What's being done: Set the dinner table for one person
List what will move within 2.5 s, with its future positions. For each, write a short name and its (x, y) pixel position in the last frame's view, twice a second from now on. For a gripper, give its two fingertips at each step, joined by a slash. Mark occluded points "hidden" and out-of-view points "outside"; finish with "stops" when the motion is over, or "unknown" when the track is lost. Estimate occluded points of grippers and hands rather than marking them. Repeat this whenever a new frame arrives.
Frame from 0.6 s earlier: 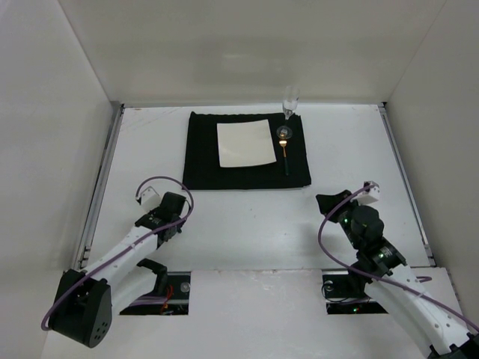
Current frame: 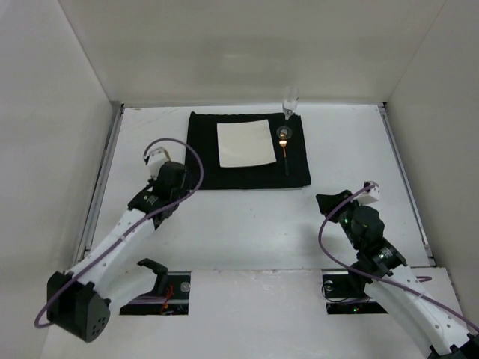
gold knife with dark handle: (175, 171) hidden hidden hidden (205, 149) (205, 149)
robot's left gripper: (177, 189)/(178, 188) (200, 163)/(202, 163) (204, 162)/(206, 162) (204, 161)/(208, 160) (186, 155)/(210, 150) (174, 198)/(197, 187)

